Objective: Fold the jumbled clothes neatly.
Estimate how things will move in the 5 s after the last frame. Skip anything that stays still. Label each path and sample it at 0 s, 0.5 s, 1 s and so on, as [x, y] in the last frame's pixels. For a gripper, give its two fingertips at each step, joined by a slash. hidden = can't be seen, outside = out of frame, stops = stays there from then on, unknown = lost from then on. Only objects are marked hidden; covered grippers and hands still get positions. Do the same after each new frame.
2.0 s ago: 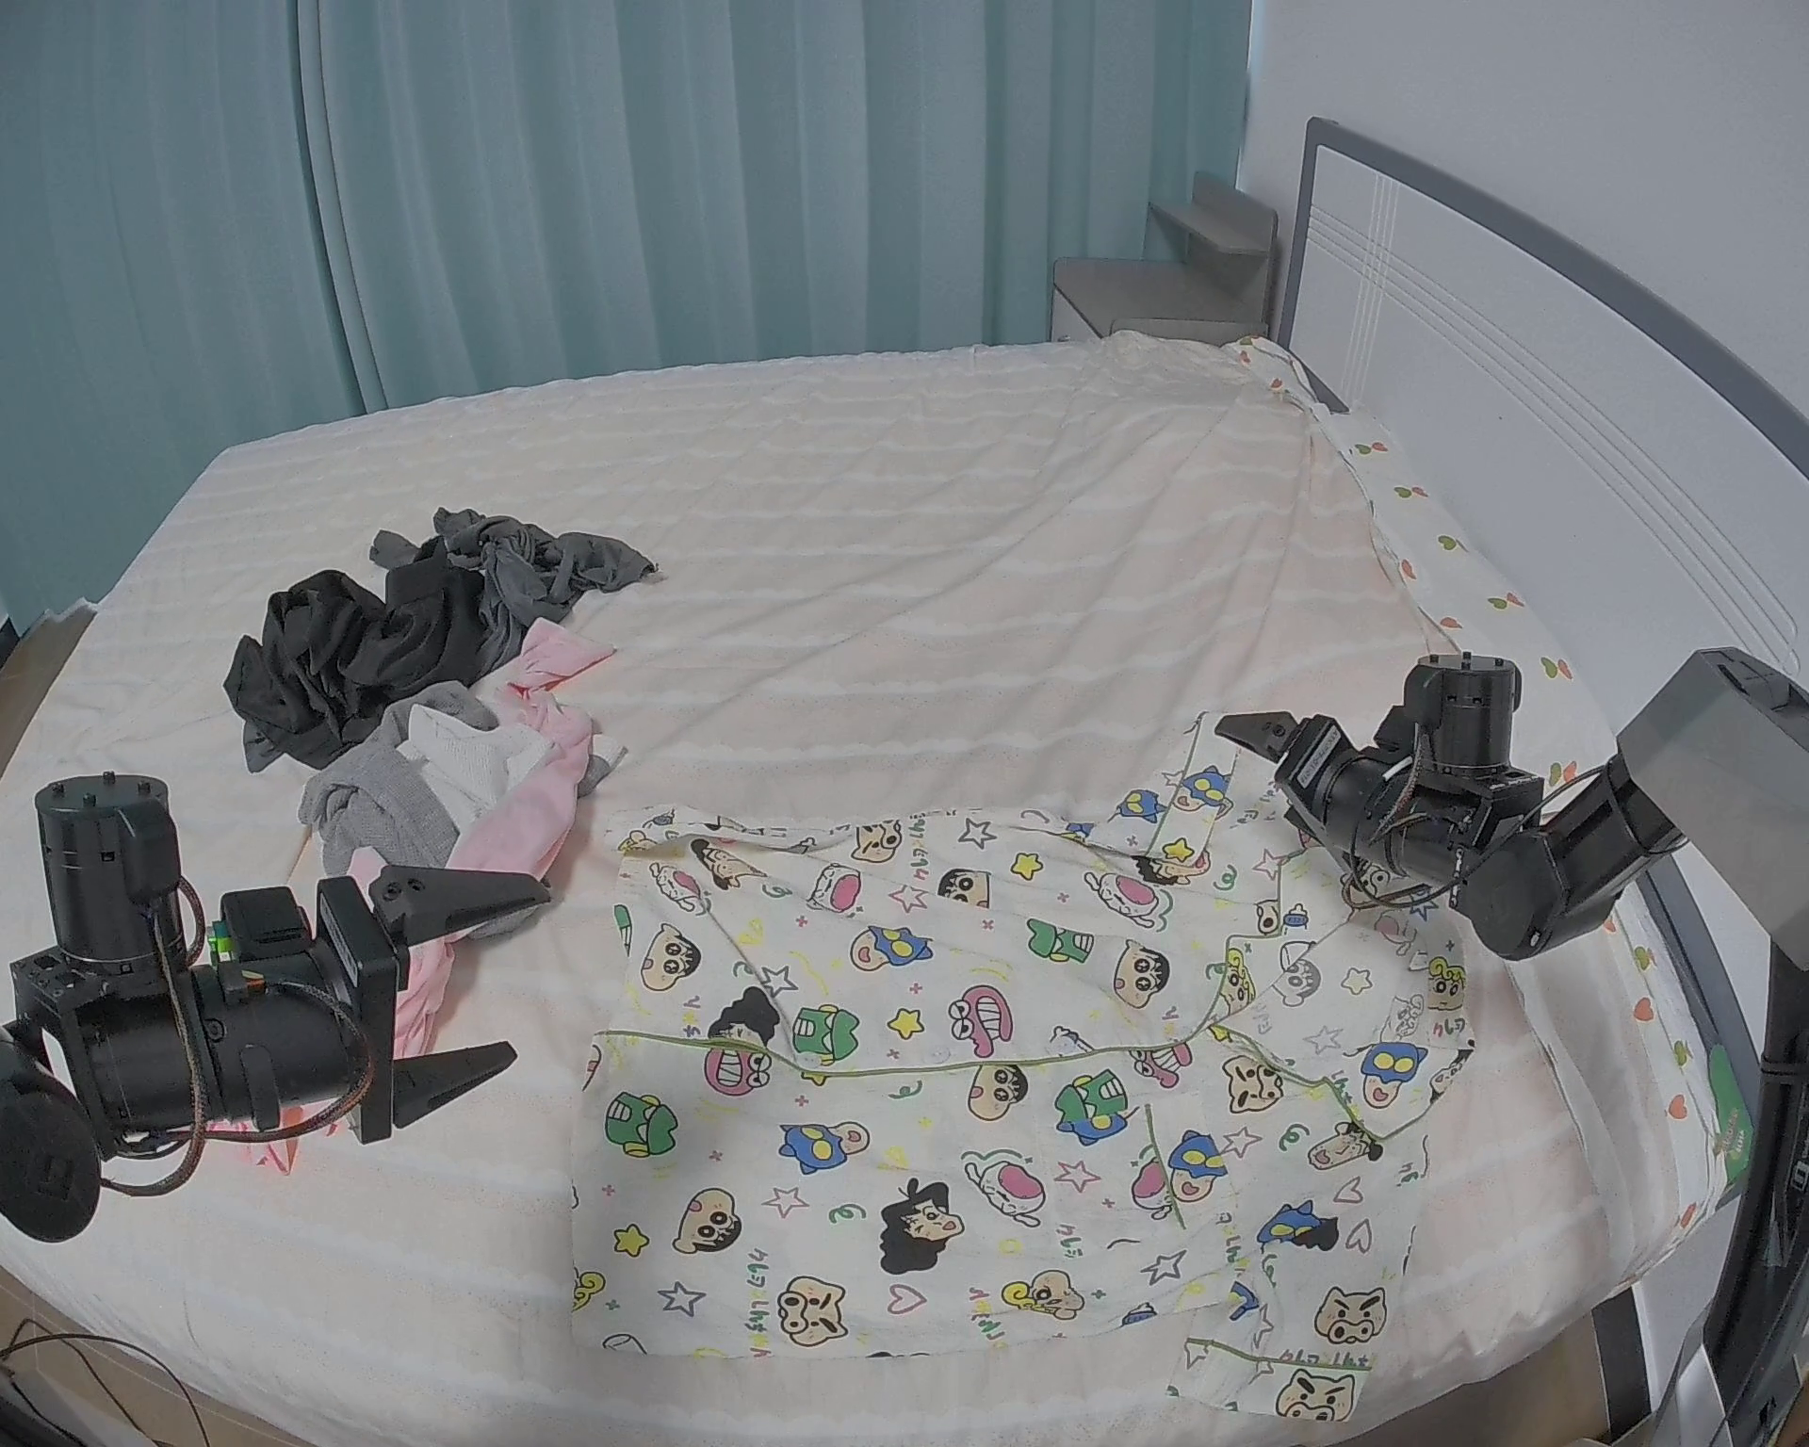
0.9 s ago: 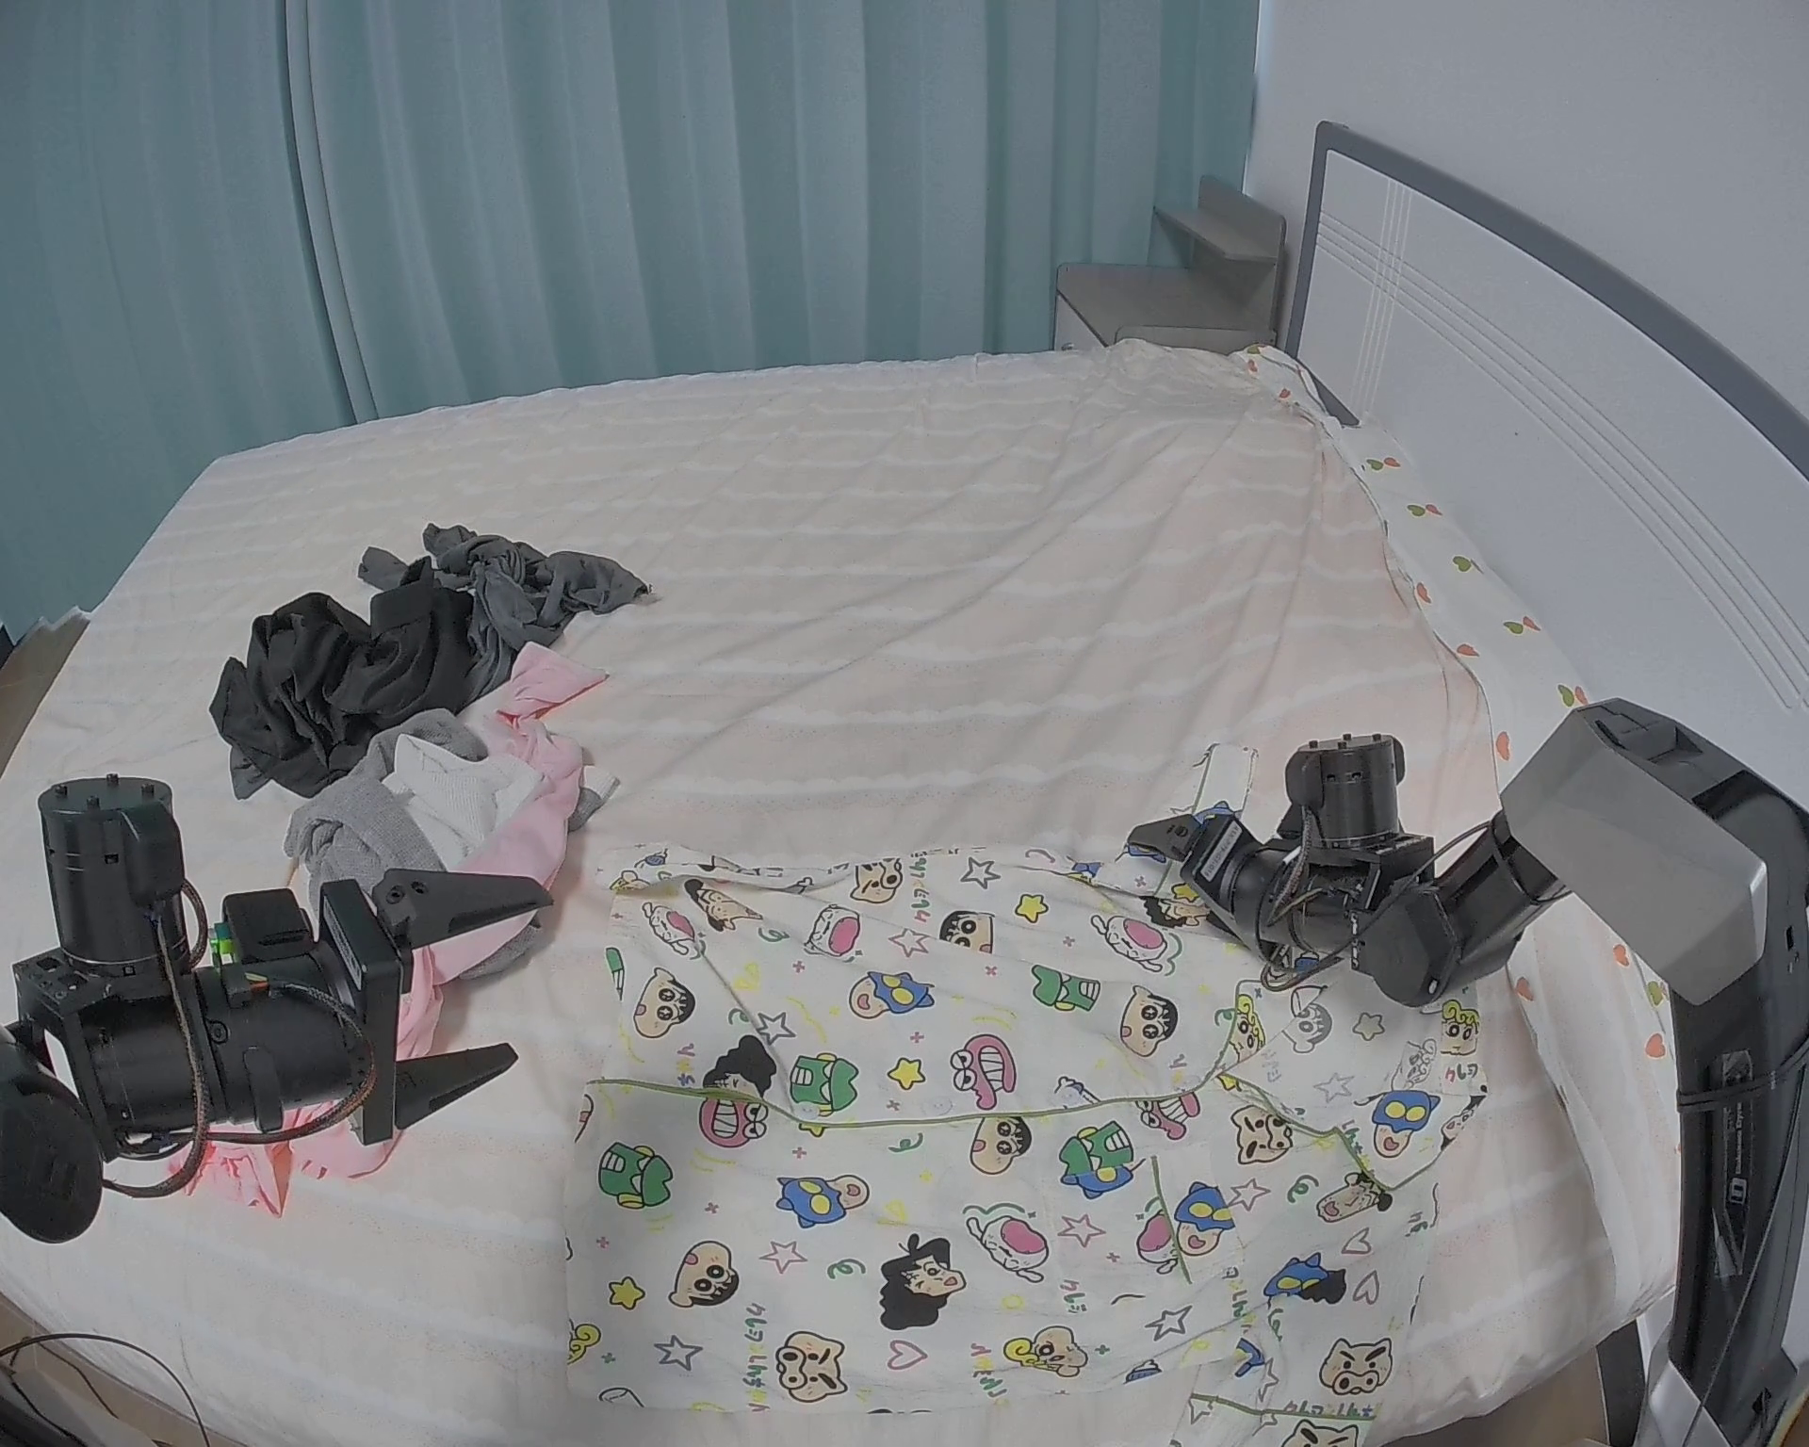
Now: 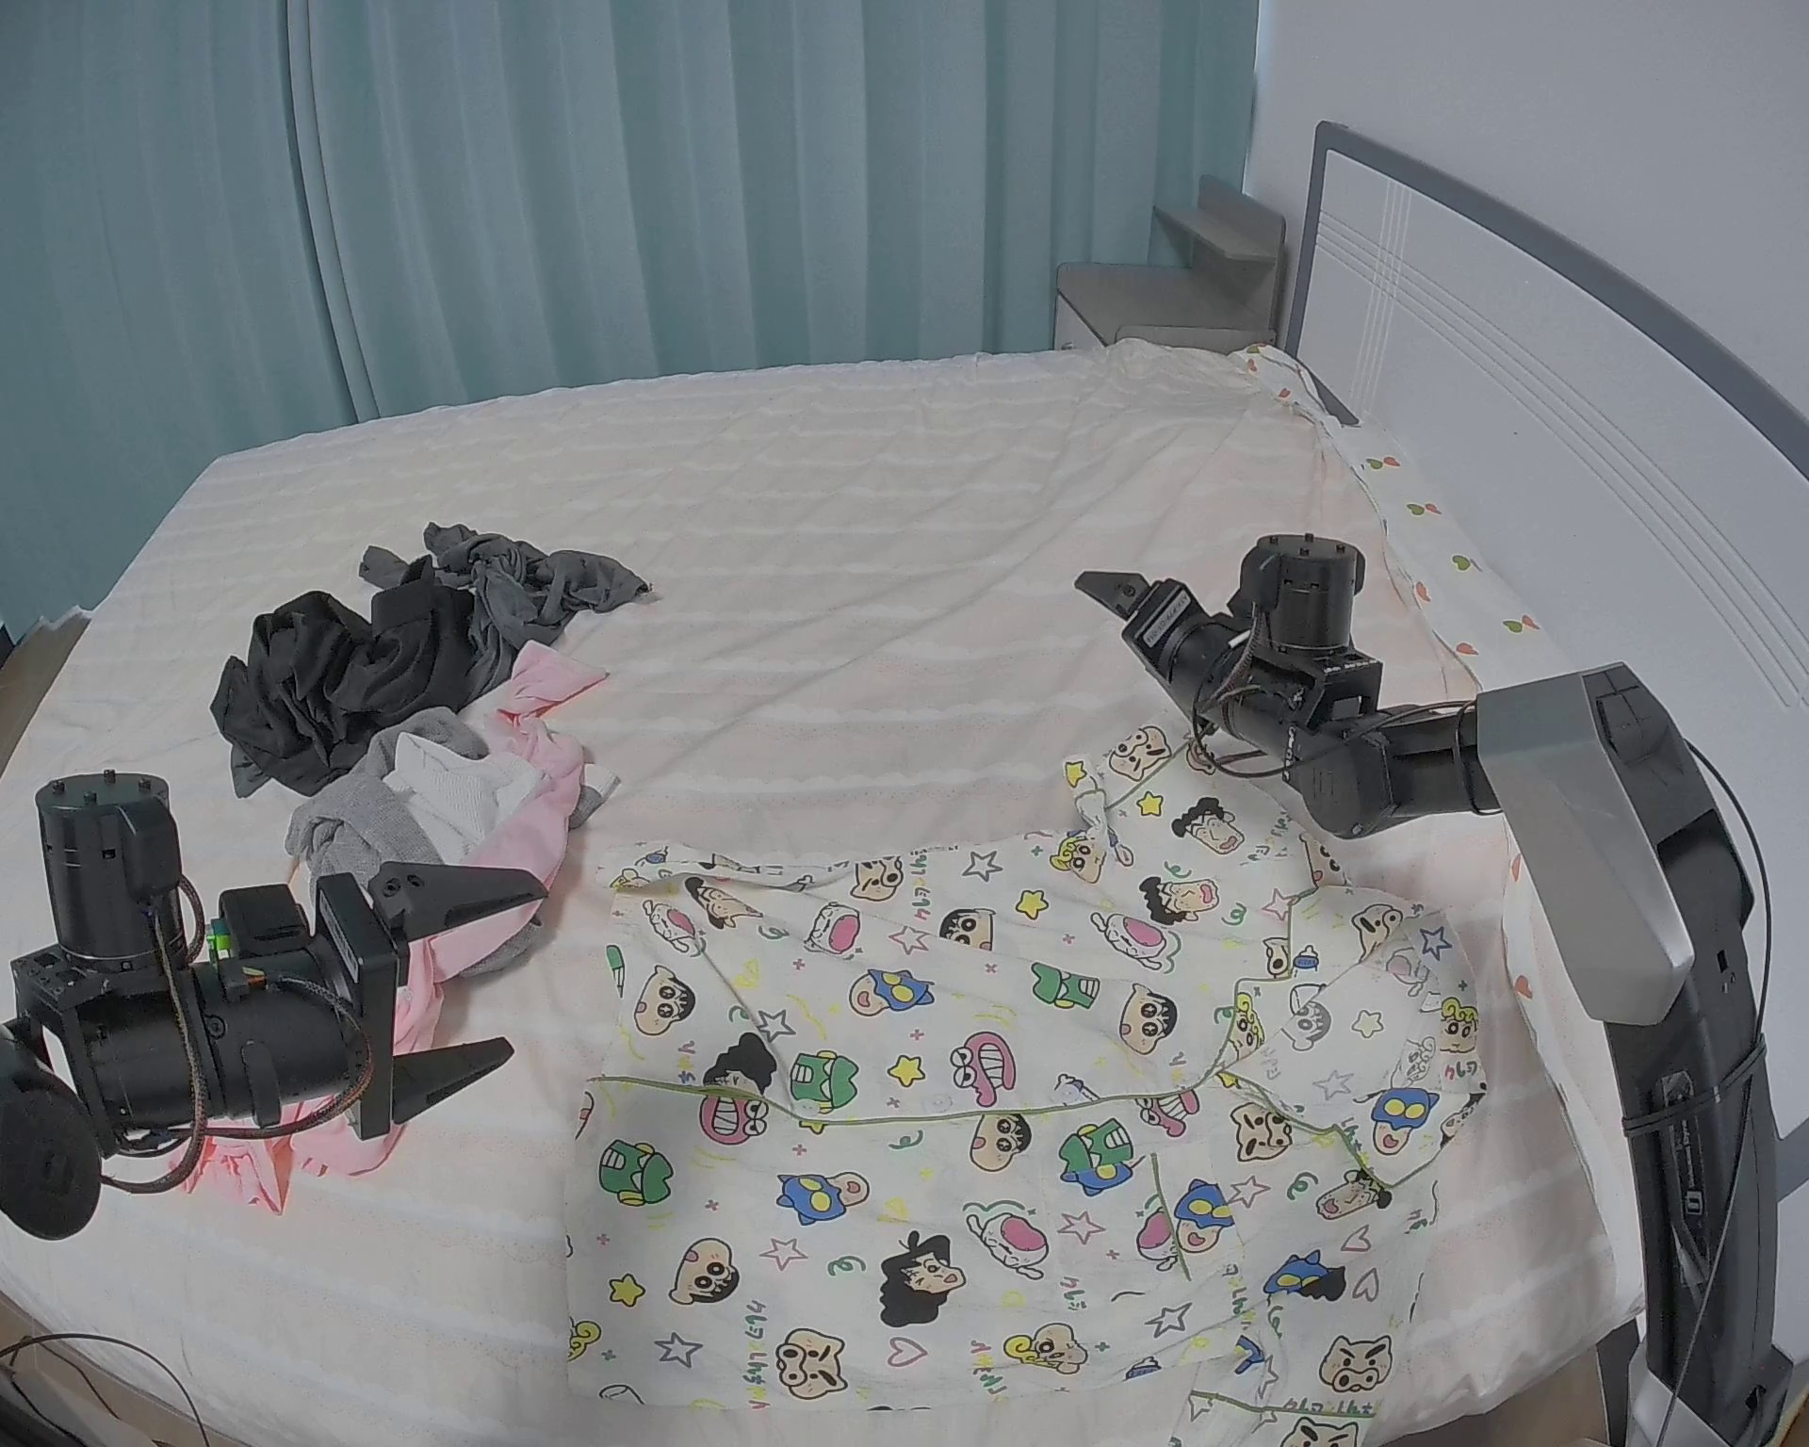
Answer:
white cartoon-print pajama shirt: [1040, 1111] [1040, 1107] [1037, 1063] [1029, 958] [1023, 927] stops
robot's left gripper: [499, 1042]/[526, 889] [500, 1046]/[526, 894] [511, 1056]/[539, 904] [524, 1076]/[557, 928] [549, 1121]/[605, 987] [570, 1147]/[632, 1019] stops
robot's right gripper: [1085, 560]/[1151, 643] [1138, 641]/[1211, 724] [1286, 772]/[1362, 851] [1446, 1033]/[1514, 1081] [1406, 1097]/[1469, 1136] [1328, 1120]/[1397, 1142] [1296, 1138]/[1374, 1156] [1256, 1171]/[1339, 1182] [1245, 1184]/[1332, 1197] [1277, 1188]/[1285, 1189] [1325, 1180]/[1329, 1181]

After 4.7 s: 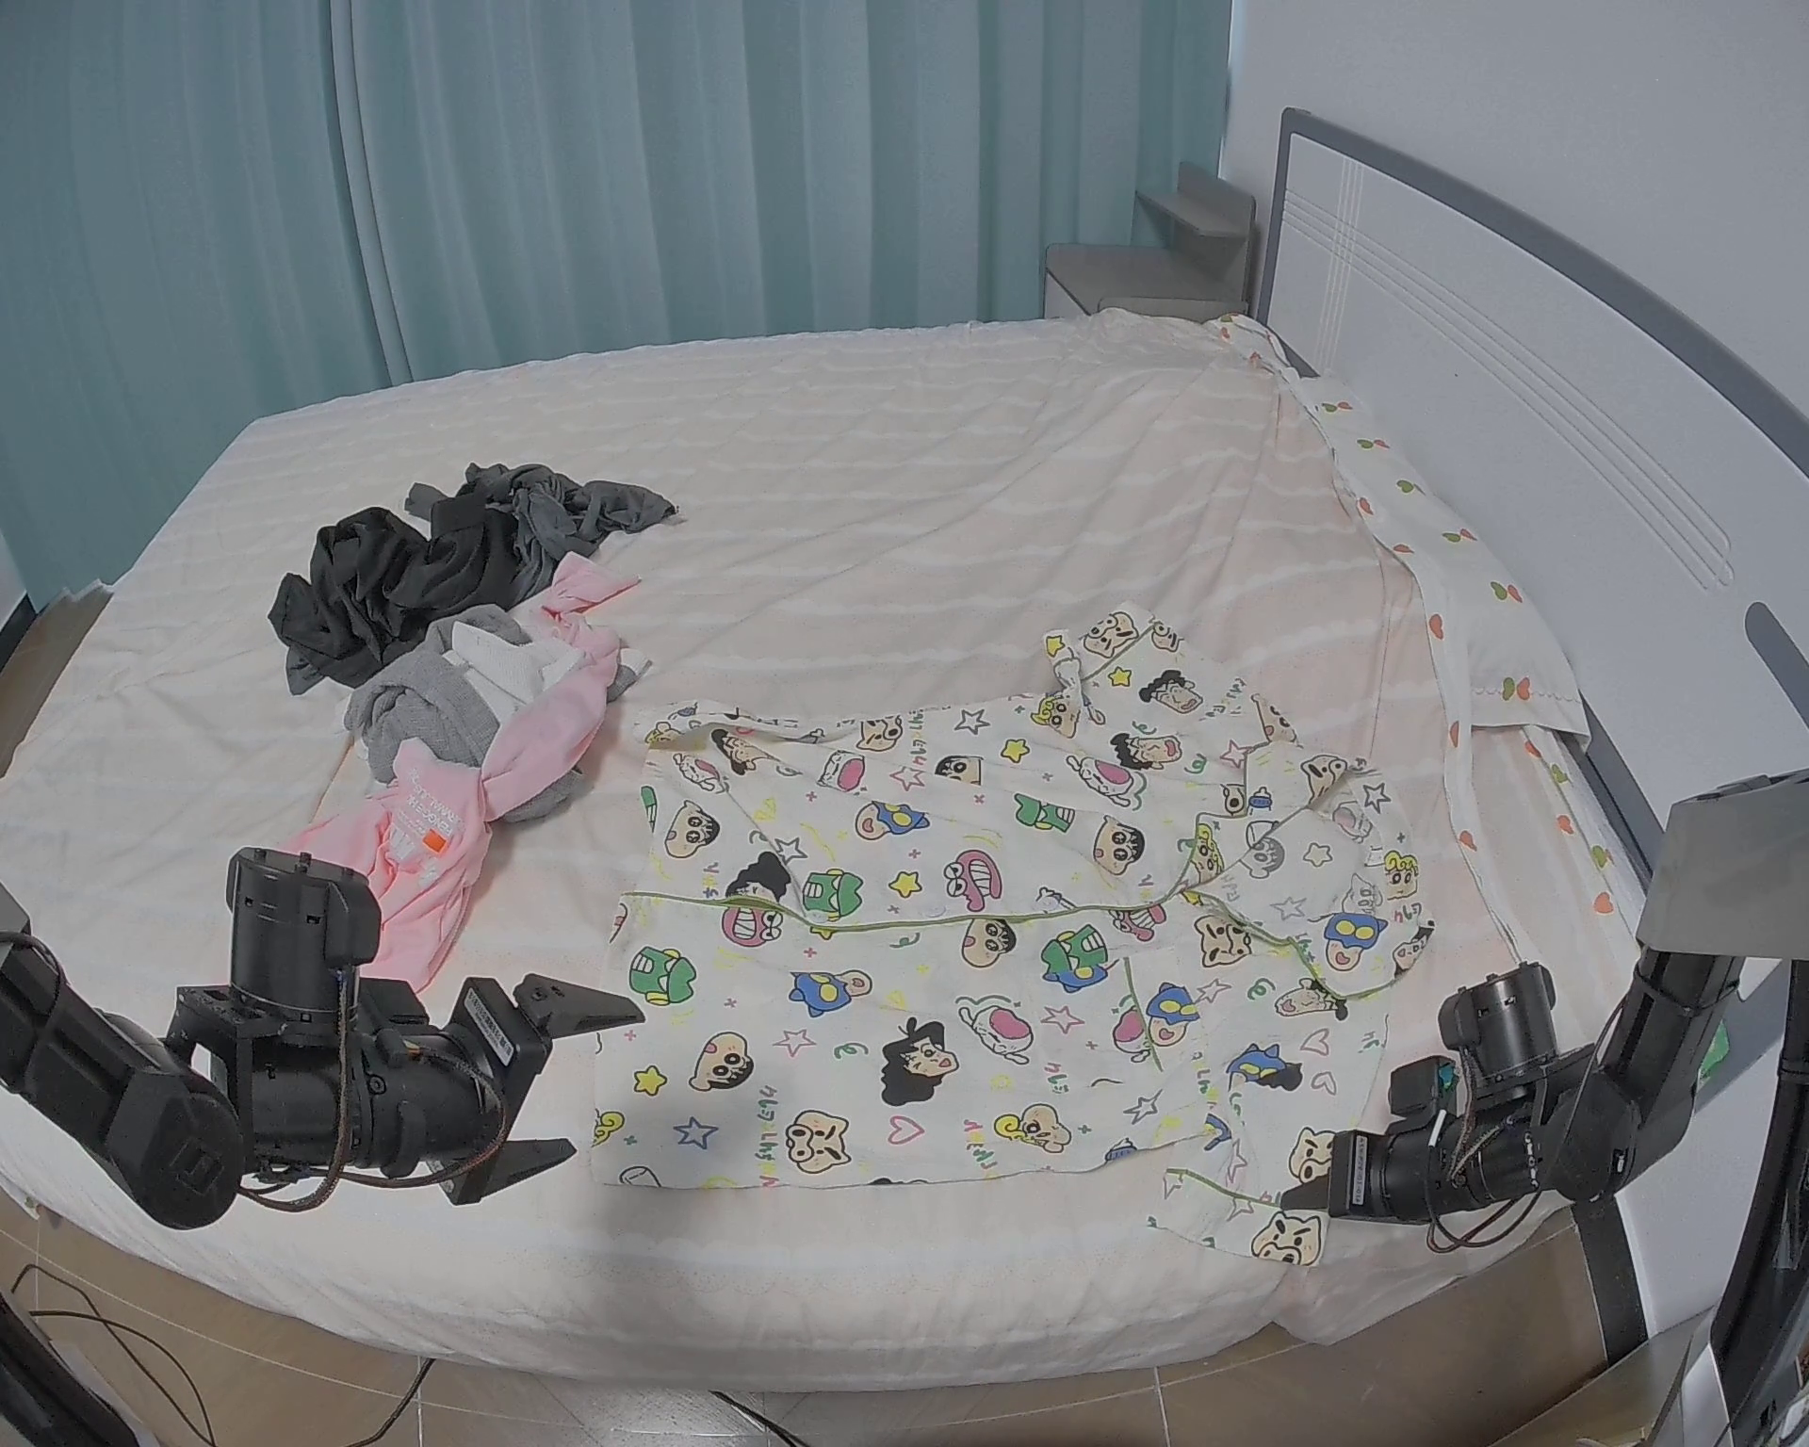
white cartoon-print pajama shirt: [1023, 927] [1029, 929] [1032, 930] [1032, 930] [1032, 930] [1032, 930] [1031, 930] [1025, 934] [1022, 943] [1015, 959] [1010, 977]
robot's left gripper: [568, 1141]/[630, 1013] [578, 1150]/[649, 1027] [577, 1185]/[675, 1092] [601, 1222]/[706, 1141] [605, 1211]/[713, 1137] [617, 1175]/[723, 1100] [660, 1164]/[668, 1159] [648, 1177]/[653, 1174] [638, 1206]/[644, 1203] [629, 1237]/[635, 1234] [620, 1262]/[626, 1259]
robot's right gripper: [1286, 1187]/[1291, 1187] [1347, 1178]/[1350, 1179] [1335, 1190]/[1339, 1191] [1332, 1185]/[1334, 1186] [1331, 1195]/[1334, 1196] [1331, 1198]/[1334, 1199] [1331, 1198]/[1334, 1199] [1334, 1174]/[1336, 1174] [1339, 1183]/[1341, 1184] [1343, 1206]/[1346, 1207] [1355, 1229]/[1358, 1230]

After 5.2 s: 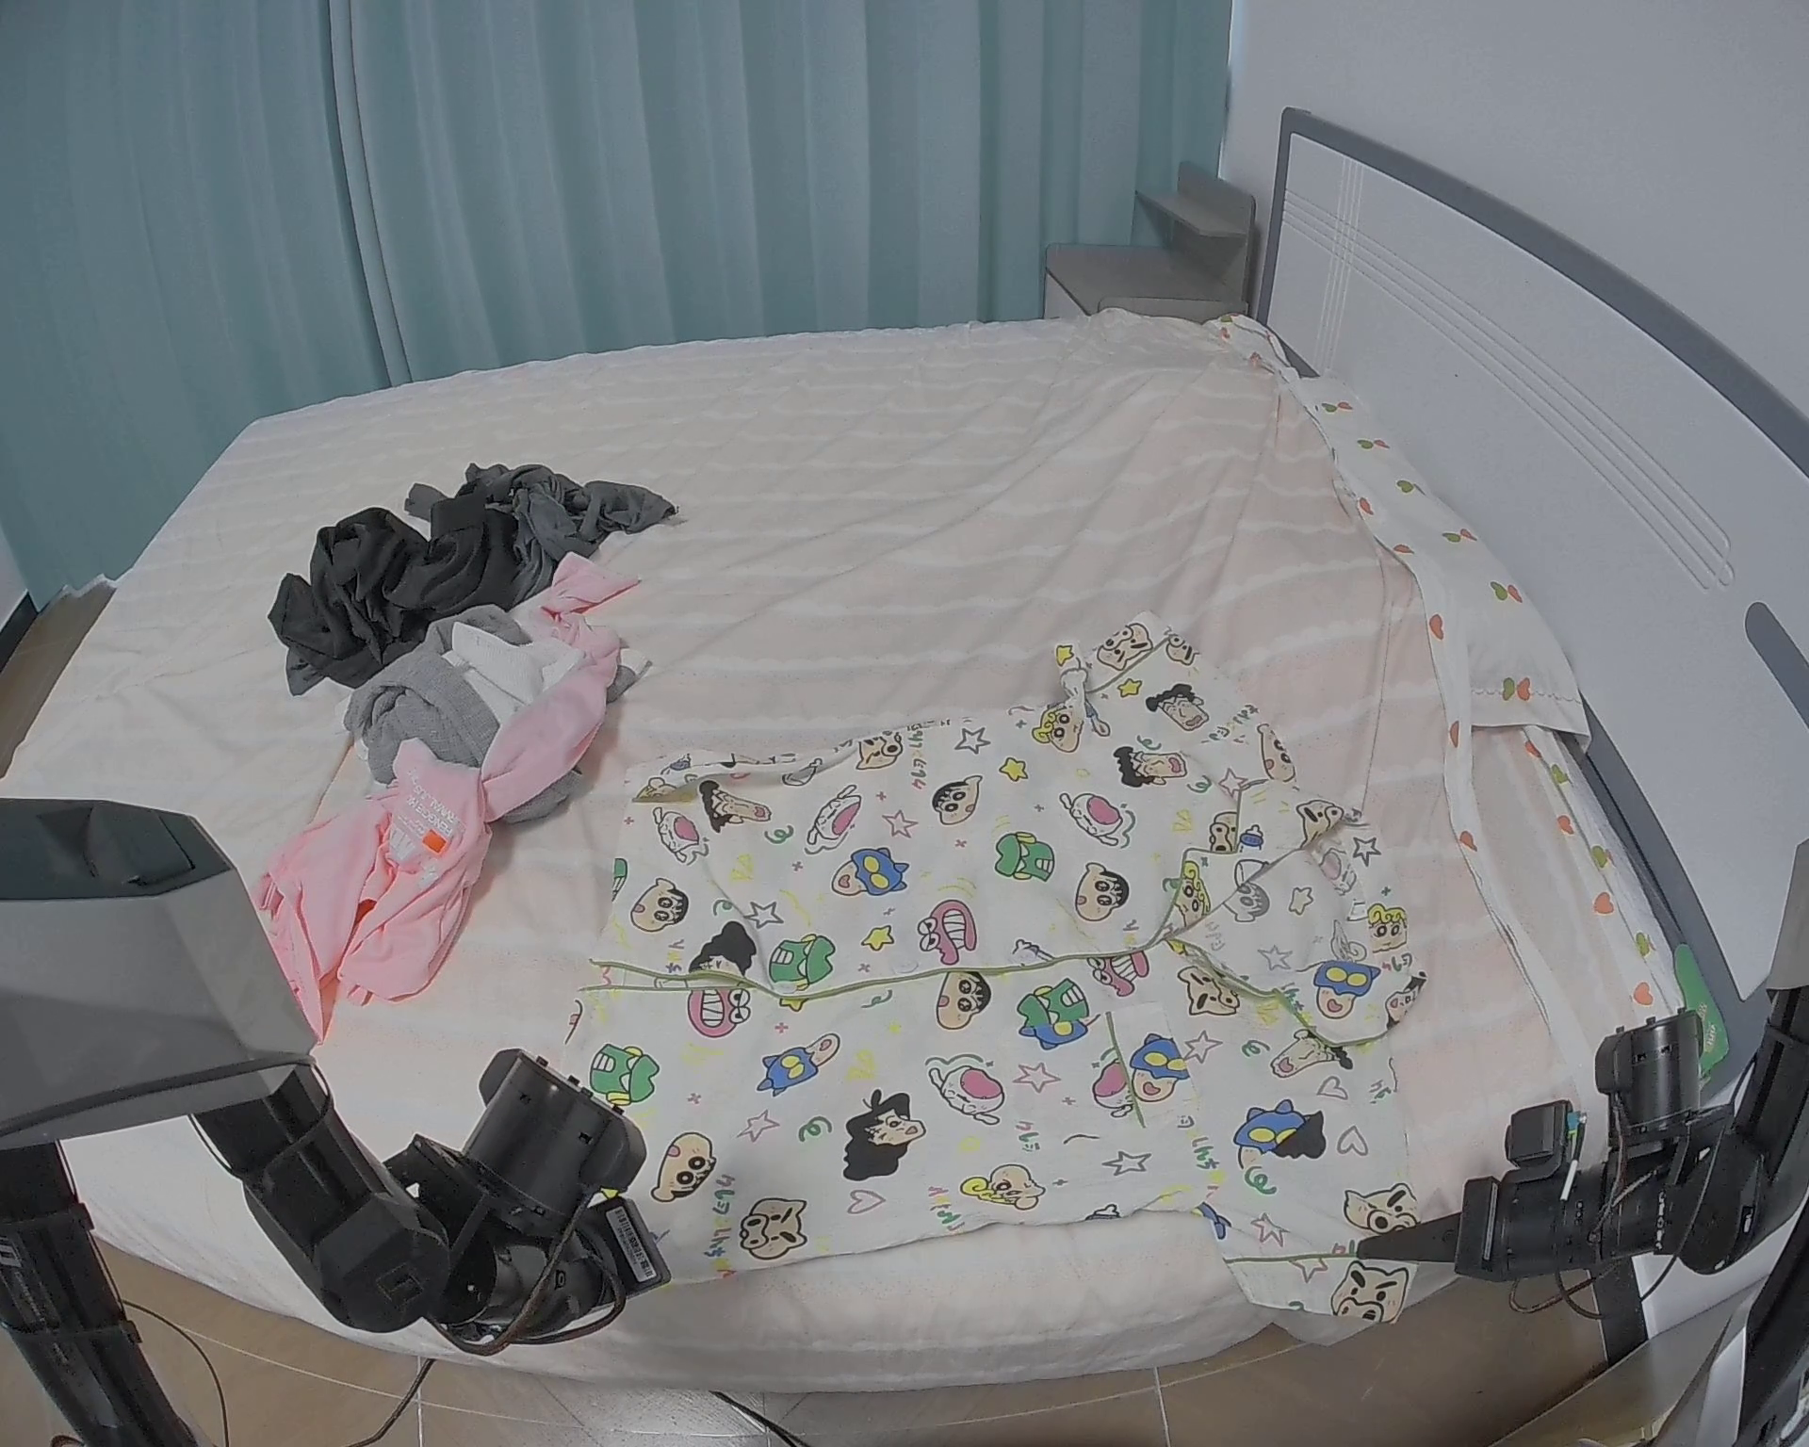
white cartoon-print pajama shirt: [1009, 984] [1007, 989] [1007, 980] [1008, 950] [1010, 932] [1011, 922] stops
robot's left gripper: [614, 1277]/[620, 1275] [635, 1305]/[641, 1303] [679, 1176]/[685, 1173] [670, 1029]/[675, 1025] [658, 965]/[662, 961] [664, 951]/[668, 946] [664, 947]/[671, 938] [608, 949]/[676, 843] [589, 879]/[648, 761] [563, 1024]/[586, 885] [541, 1092]/[541, 961]
robot's right gripper: [1364, 1244]/[1367, 1244] [1374, 1249]/[1377, 1249] [1380, 1154]/[1383, 1155] [1368, 996]/[1370, 999] [1342, 931]/[1345, 933] [1323, 913]/[1325, 916] [1310, 897]/[1313, 903] [1349, 842]/[1384, 914] [1399, 832]/[1424, 928] [1319, 846]/[1368, 945] [1270, 907]/[1329, 1002]

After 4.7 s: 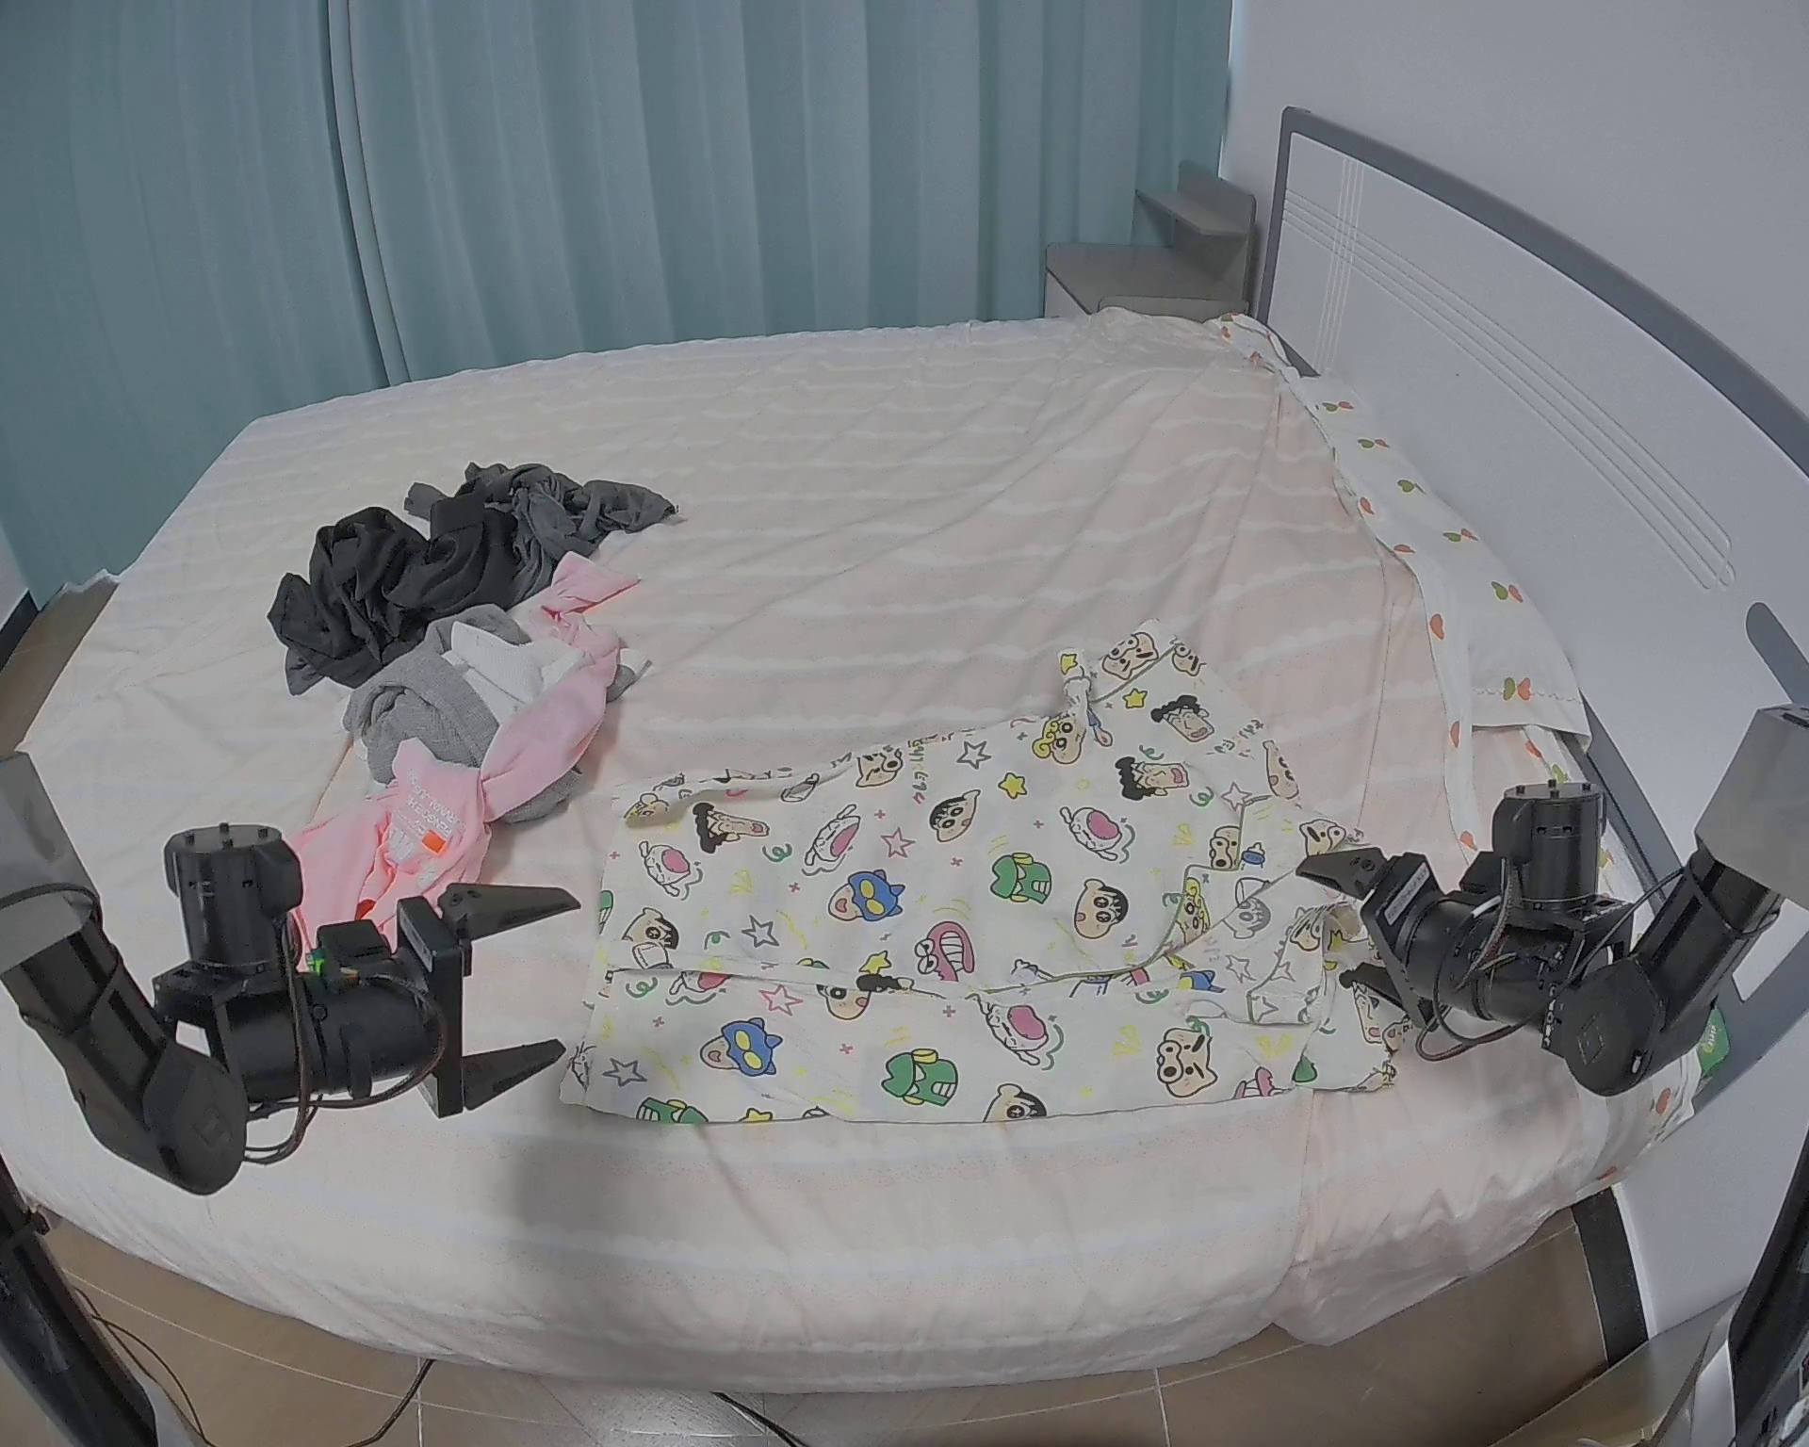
robot's left gripper: [548, 1041]/[554, 905] [543, 1109]/[543, 978] stops
robot's right gripper: [1297, 864]/[1352, 962] [1260, 912]/[1320, 1005] [1257, 888]/[1318, 984] [1277, 907]/[1335, 1001] [1283, 904]/[1340, 999] [1261, 901]/[1321, 995] [1259, 910]/[1318, 1001] [1285, 965]/[1287, 968] [1296, 946]/[1298, 950] [1285, 946]/[1288, 950] [1263, 1025]/[1266, 1028]

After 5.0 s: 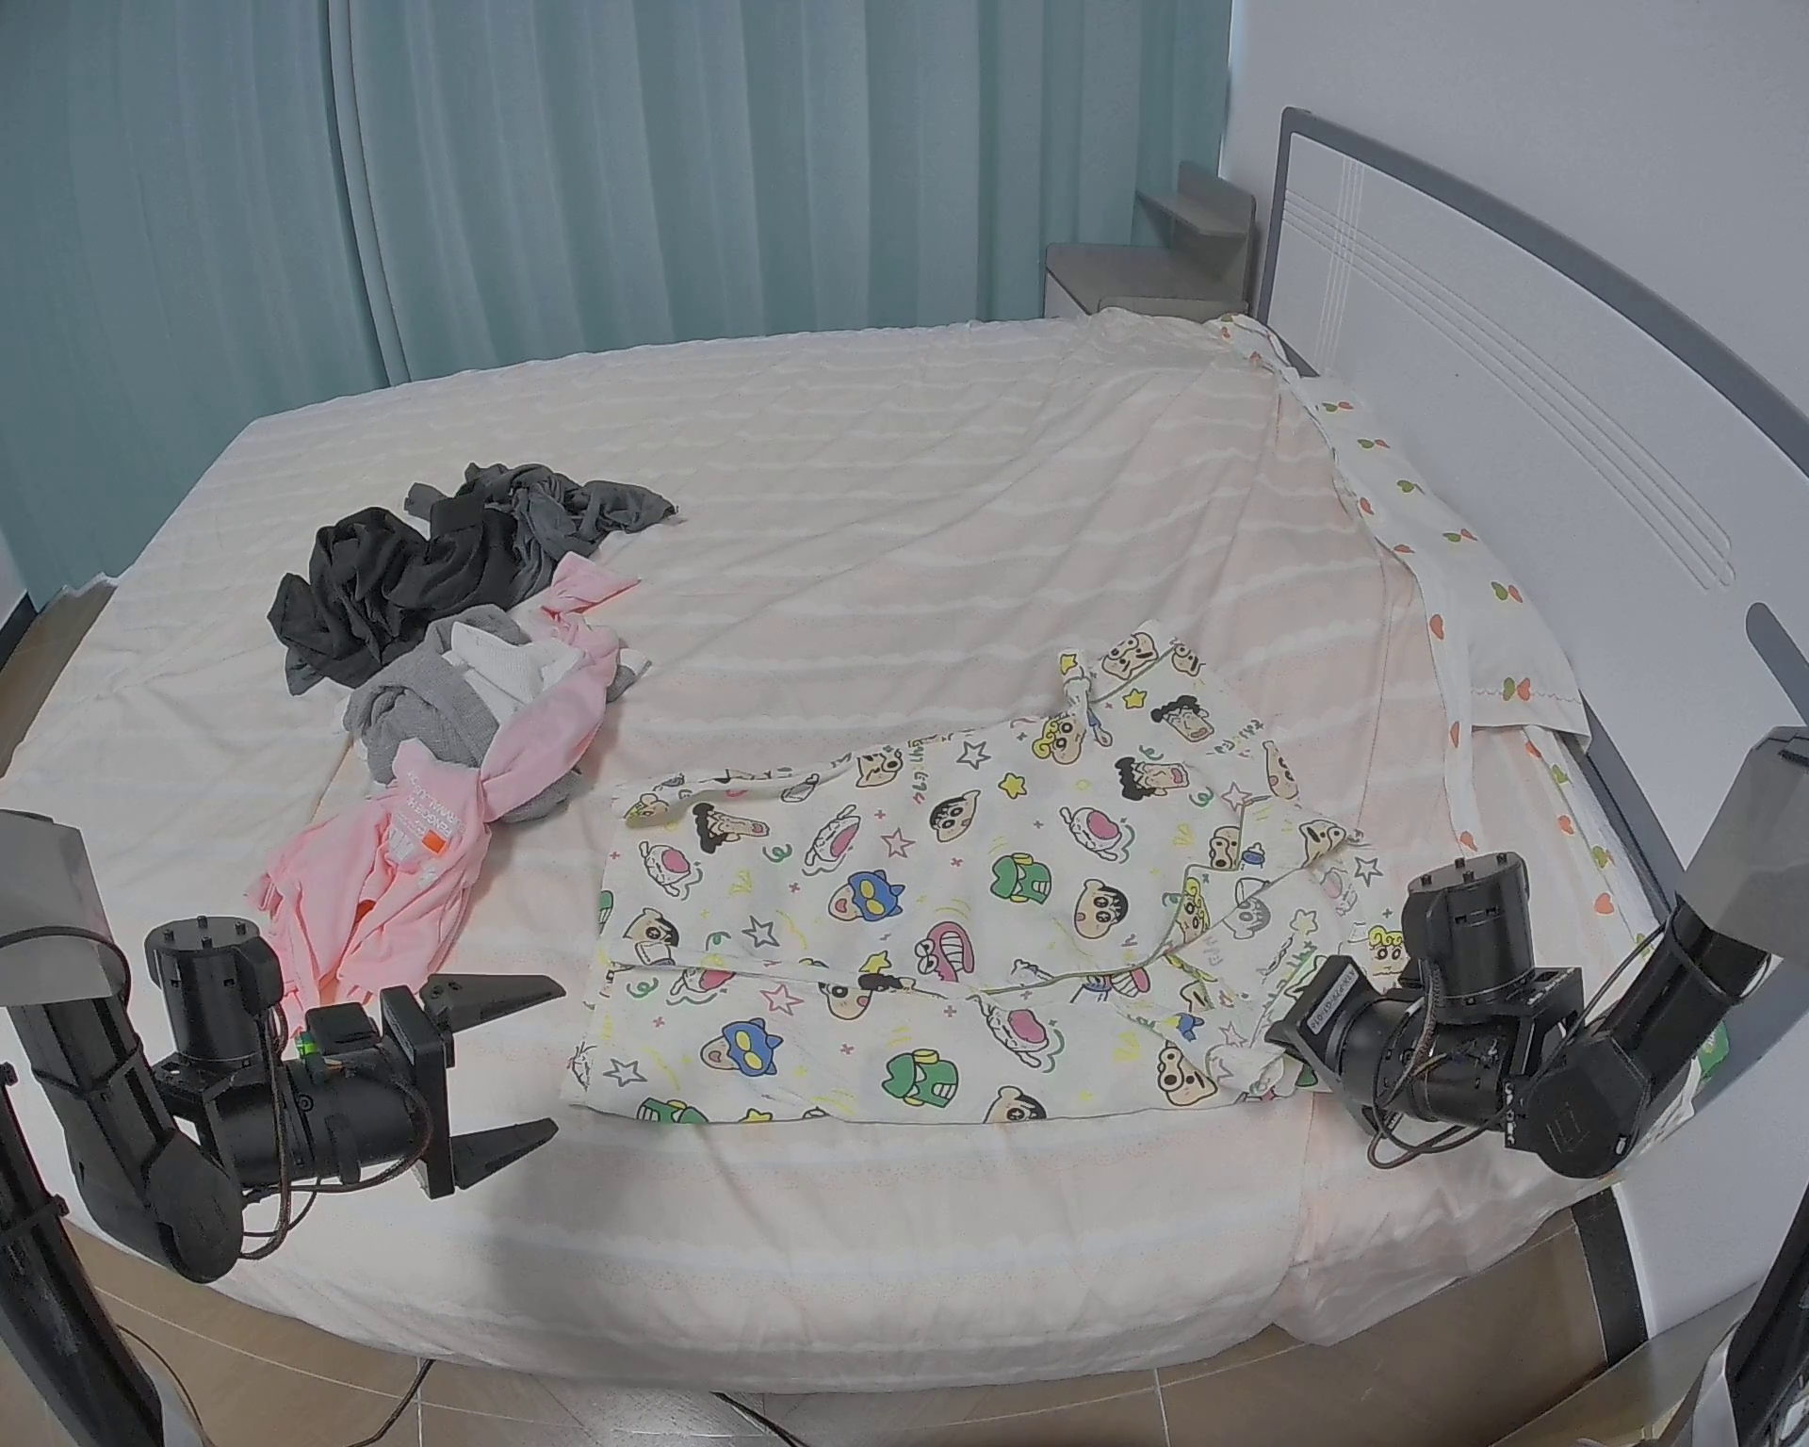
robot's right gripper: [1263, 1025]/[1266, 1028] [1214, 1014]/[1276, 1094] [1291, 982]/[1366, 1067] [1290, 983]/[1379, 1000] [1264, 974]/[1352, 982] [1299, 997]/[1305, 997] [1331, 1027]/[1336, 1027] [1340, 1045]/[1378, 1048] [1348, 1020]/[1433, 1024] [1234, 1025]/[1343, 1014] [1140, 1077]/[1261, 1003]

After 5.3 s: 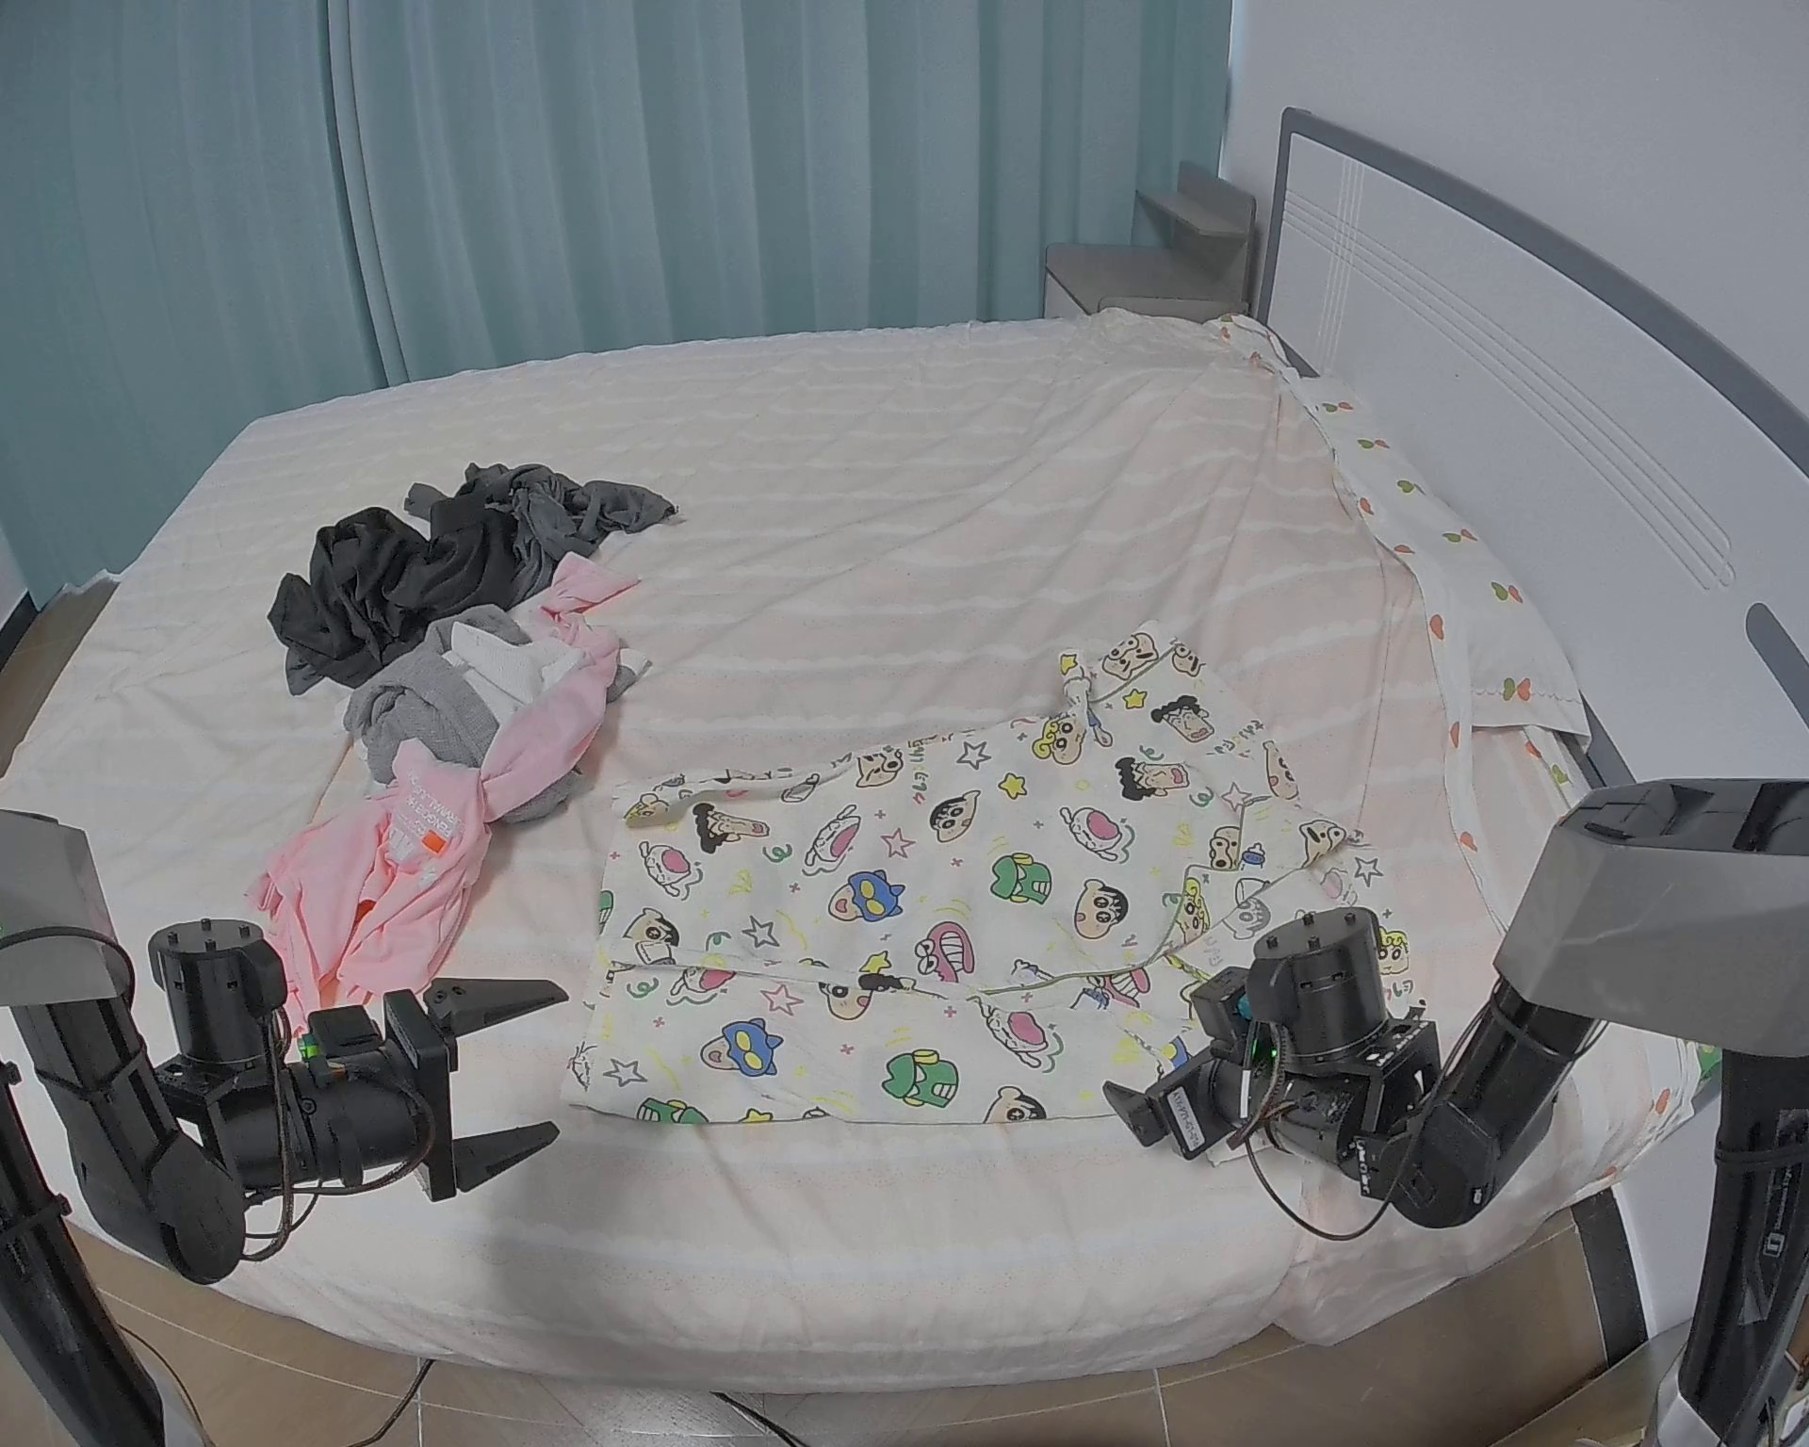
white cartoon-print pajama shirt: [1018, 921] [1018, 921] [1018, 918] [1018, 916] [1018, 916] [1017, 920] [1016, 952] [1018, 994] [1019, 1021] [1020, 1035] [1020, 1036]
robot's left gripper: [548, 1120]/[551, 992] [548, 1121]/[551, 992] [548, 1121]/[551, 993] [548, 1121]/[551, 993] [548, 1121]/[551, 992] [547, 1117]/[551, 989] [564, 1132]/[576, 1021] [545, 1119]/[563, 1007] [544, 1014]/[577, 921] [581, 970]/[639, 897] [574, 903]/[675, 871]
robot's right gripper: [1108, 1071]/[1225, 994] [1126, 1037]/[1242, 968] [1189, 997]/[1196, 992] [1170, 968]/[1176, 964] [1118, 973]/[1234, 918] [1208, 895]/[1335, 891] [1320, 886]/[1431, 923] [1333, 892]/[1442, 931] [1352, 902]/[1442, 963] [1348, 924]/[1431, 981] [1342, 947]/[1422, 999]

